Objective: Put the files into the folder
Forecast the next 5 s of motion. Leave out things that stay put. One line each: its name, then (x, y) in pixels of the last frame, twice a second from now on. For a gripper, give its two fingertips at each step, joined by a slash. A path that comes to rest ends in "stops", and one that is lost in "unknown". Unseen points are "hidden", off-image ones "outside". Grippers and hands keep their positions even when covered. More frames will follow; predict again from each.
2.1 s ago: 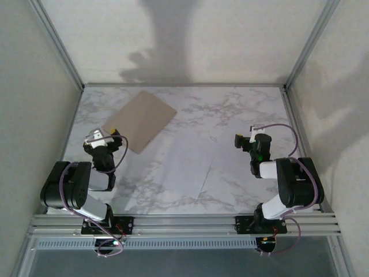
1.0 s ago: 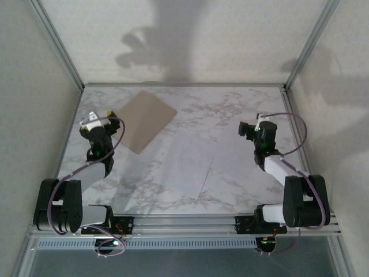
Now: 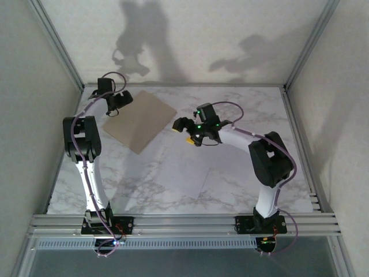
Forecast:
brown cardboard folder: (140, 121) (140, 121) (144, 122) (146, 123) (146, 123) (147, 123) (147, 122) (147, 122) (148, 120) (152, 122) (160, 125)
robot's left gripper: (114, 108)/(129, 99) (117, 113)/(132, 106) (118, 121)/(134, 114) (119, 125)/(134, 117) (119, 125)/(135, 117) (120, 125)/(135, 117) (121, 125)/(135, 117) (121, 125)/(136, 118) (123, 126)/(137, 117) (127, 131)/(140, 122) (131, 133)/(145, 125)
robot's right gripper: (174, 129)/(186, 140) (159, 131)/(171, 140) (157, 130)/(167, 138) (153, 126)/(163, 133) (155, 127)/(166, 134) (156, 127)/(167, 133) (155, 126)/(166, 132) (152, 123)/(163, 131) (151, 116)/(159, 122) (157, 121)/(160, 123) (164, 124)/(164, 124)

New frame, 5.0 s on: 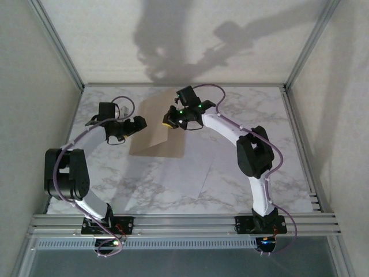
brown cardboard folder: (160, 125) (175, 133) (180, 138) (180, 137) (178, 136) (173, 136) (166, 136) (161, 138) (159, 140) stops
white paper sheet: (186, 163) (191, 166) (197, 171) stops
robot's left gripper: (131, 133)/(145, 125) (142, 135)/(159, 131) (161, 140)/(180, 145) (161, 140)/(180, 145) (162, 137)/(168, 138) (150, 131)/(152, 131) (127, 135)/(135, 132) (108, 140)/(128, 130) (102, 135)/(122, 124) (124, 123)/(144, 117) (167, 115)/(185, 114)
robot's right gripper: (164, 124)/(164, 124) (175, 130)/(175, 130) (174, 128)/(182, 133) (166, 118)/(175, 126) (162, 109)/(171, 117) (163, 104)/(173, 111) (177, 121)/(186, 128) (186, 128)/(196, 135) (199, 132)/(208, 140) (218, 133)/(228, 140) (237, 146)/(245, 155)

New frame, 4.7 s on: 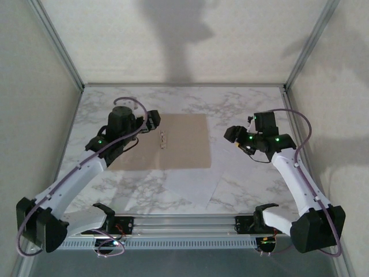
robot's left gripper: (137, 117)/(156, 113) (183, 117)/(200, 118) (212, 125)/(226, 128) (219, 134)/(232, 137) (219, 136)/(232, 139) (220, 138)/(233, 141) (220, 138)/(235, 141) (223, 139)/(238, 141) (223, 139)/(238, 139) (218, 135)/(234, 134) (218, 134)/(234, 133)
robot's right gripper: (226, 136)/(236, 144) (242, 151)/(250, 161) (249, 151)/(256, 161) (249, 152)/(255, 163) (248, 153)/(254, 163) (249, 153)/(255, 163) (249, 153)/(255, 163) (249, 153)/(255, 162) (248, 151)/(254, 161) stops

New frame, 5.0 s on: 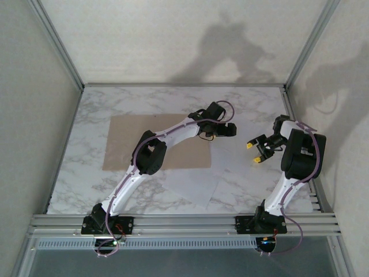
white paper sheet: (240, 145) (240, 142) (240, 139) (240, 137) (240, 134) (242, 133) (243, 133) stops
robot's right gripper: (248, 149)/(254, 158) (247, 146)/(253, 155) (246, 143)/(252, 153) (245, 139)/(250, 148) (244, 134)/(249, 143) (244, 126)/(249, 135) (245, 127)/(251, 135) (258, 126)/(266, 134) (260, 130)/(268, 138) (255, 133)/(263, 142) (252, 134)/(259, 142)

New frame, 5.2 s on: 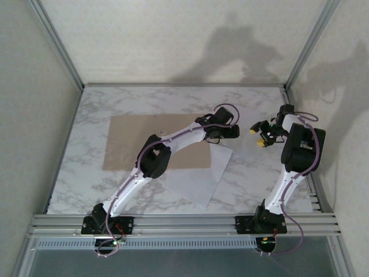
white paper sheet: (244, 132) (243, 130) (243, 130) (241, 130) (240, 130) (240, 130) (241, 130) (240, 131) (237, 129) (233, 127) (231, 123)
robot's left gripper: (221, 135)/(236, 134) (221, 135)/(237, 133) (221, 134)/(236, 132) (222, 135)/(235, 132) (222, 135)/(232, 132) (224, 135)/(231, 133) (226, 136)/(231, 134) (229, 135)/(234, 132) (230, 128)/(234, 125) (224, 125)/(228, 122) (218, 117)/(220, 114)
robot's right gripper: (251, 133)/(257, 142) (248, 131)/(253, 140) (248, 130)/(252, 140) (245, 129)/(249, 139) (239, 130)/(244, 140) (240, 129)/(245, 139) (250, 118)/(253, 129) (255, 116)/(255, 129) (256, 114)/(255, 126) (256, 115)/(255, 128) (248, 126)/(247, 139)

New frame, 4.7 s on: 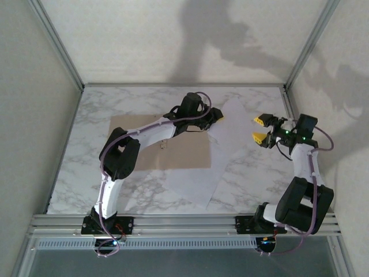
white paper sheet: (232, 126) (230, 122) (229, 117) (230, 116) (231, 115) (232, 114) (234, 118) (235, 121) (215, 117) (174, 110) (153, 117)
robot's left gripper: (221, 120)/(224, 117) (216, 116)/(219, 113) (216, 110)/(218, 107) (214, 112)/(216, 109) (214, 110)/(216, 106) (215, 110)/(217, 106) (213, 113)/(218, 105) (181, 110)/(190, 99) (139, 132)/(149, 122) (111, 133)/(122, 122) (102, 135)/(114, 124)
robot's right gripper: (254, 120)/(253, 133) (245, 130)/(244, 143) (241, 127)/(239, 140) (242, 117)/(240, 127) (240, 117)/(239, 123) (240, 116)/(239, 121) (239, 115)/(239, 115) (238, 114)/(238, 114) (218, 115)/(218, 115) (169, 108)/(169, 108) (156, 115)/(156, 115)

